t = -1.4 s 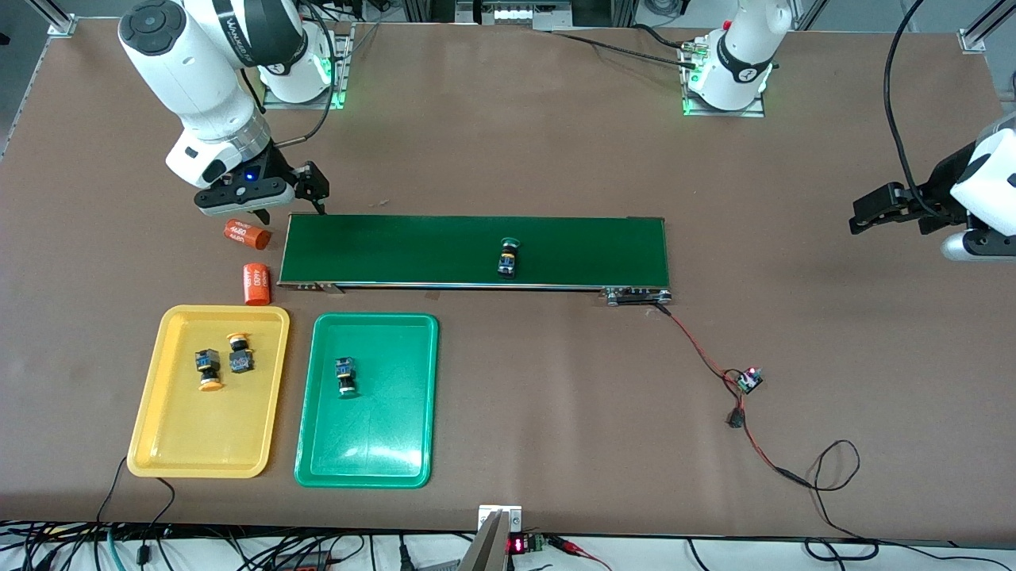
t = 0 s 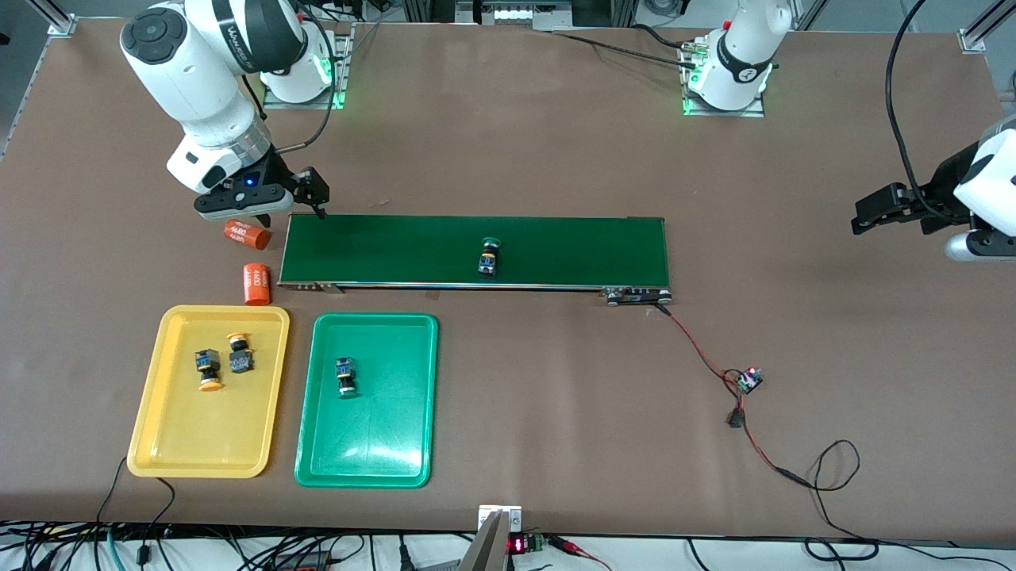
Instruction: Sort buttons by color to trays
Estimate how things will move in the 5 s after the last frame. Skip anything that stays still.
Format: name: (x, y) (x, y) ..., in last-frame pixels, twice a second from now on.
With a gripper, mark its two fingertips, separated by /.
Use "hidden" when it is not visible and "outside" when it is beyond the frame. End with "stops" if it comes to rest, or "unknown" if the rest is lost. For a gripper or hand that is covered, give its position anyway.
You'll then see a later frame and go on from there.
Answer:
green-capped push button: (489, 257) (482, 257) (476, 257) (469, 257) (461, 257) (454, 257) (447, 257) (441, 258) (435, 259) (427, 259) (422, 259)
robot's left gripper: (856, 228)/(919, 228) (856, 228)/(919, 228) (856, 228)/(919, 228) (856, 228)/(919, 228) (856, 228)/(920, 228) (861, 237)/(925, 237) (867, 247)/(931, 247) (862, 245)/(926, 245) (871, 244)/(935, 243) (869, 244)/(933, 243) (859, 241)/(922, 244)
robot's right gripper: (269, 224)/(319, 216) (271, 223)/(320, 219) (277, 221)/(326, 221) (280, 222)/(328, 223) (299, 225)/(346, 227) (318, 229)/(364, 232) (351, 234)/(395, 239) (371, 240)/(415, 245) (386, 245)/(428, 250) stops

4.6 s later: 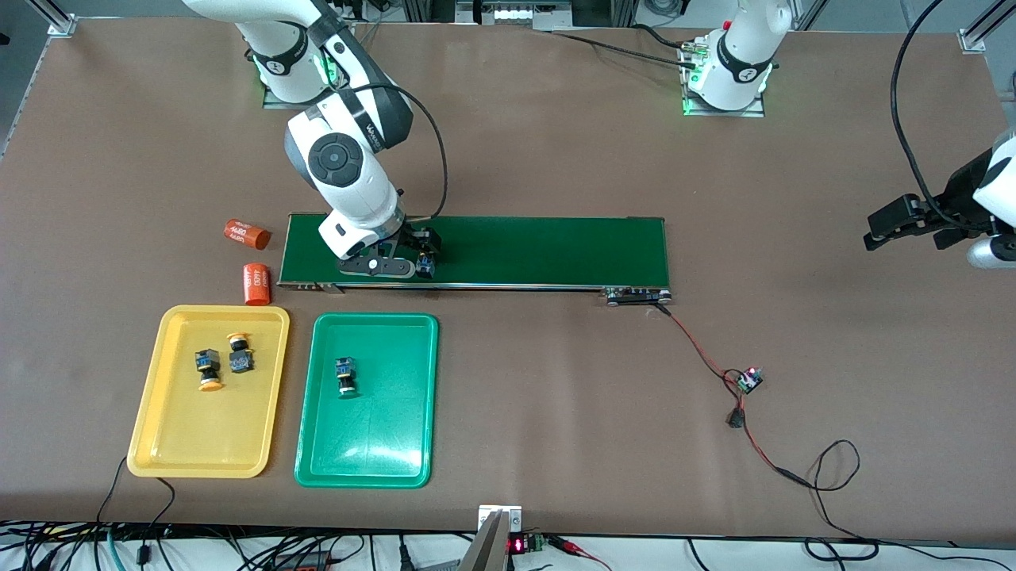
green-capped push button: (426, 259) (421, 259) (415, 259) (409, 259) (403, 259) (399, 259) (388, 265) (334, 298) (351, 333) (373, 363) (380, 373)
robot's left gripper: (868, 244)/(932, 243) (855, 238)/(918, 242) (834, 225)/(896, 230) (850, 208)/(915, 212) (861, 197)/(927, 201) (866, 198)/(932, 201) (866, 198)/(932, 200) (866, 198)/(932, 200) (864, 200)/(930, 202) stops
robot's right gripper: (383, 251)/(427, 254) (383, 252)/(427, 255) (380, 256)/(422, 259) (382, 256)/(422, 259) (377, 262)/(411, 263) (381, 264)/(406, 265) (381, 271)/(397, 271) (318, 307)/(336, 305) (341, 348)/(359, 344) (366, 373)/(382, 369) (369, 380)/(387, 375)

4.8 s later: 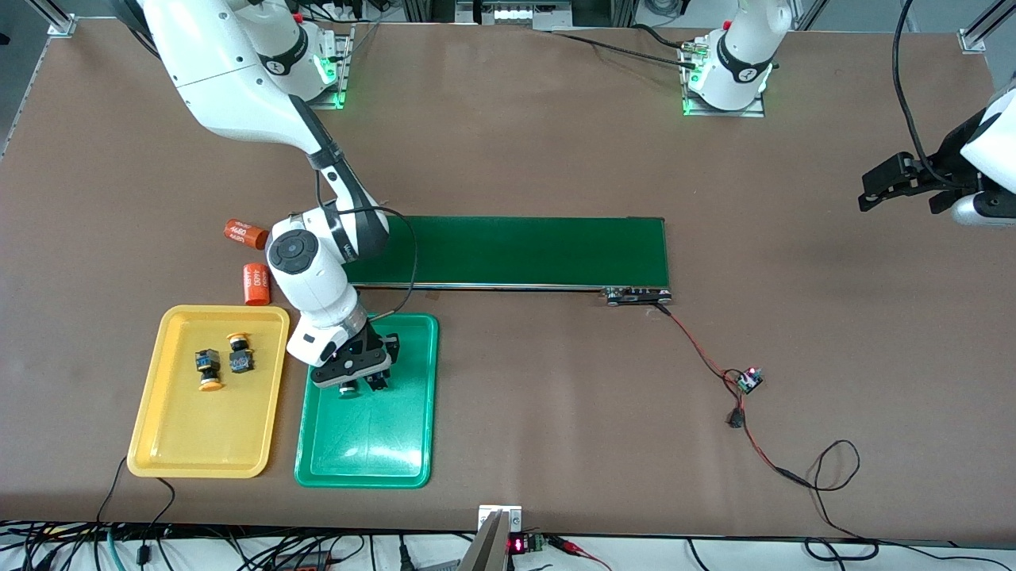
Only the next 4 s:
robot's right gripper: (369, 379)/(385, 374) (361, 381)/(396, 370) (312, 351)/(351, 342) (220, 303)/(266, 298) (115, 260)/(168, 263) (27, 219)/(91, 231) (15, 205)/(77, 218) (30, 202)/(94, 210) (49, 203)/(113, 209)

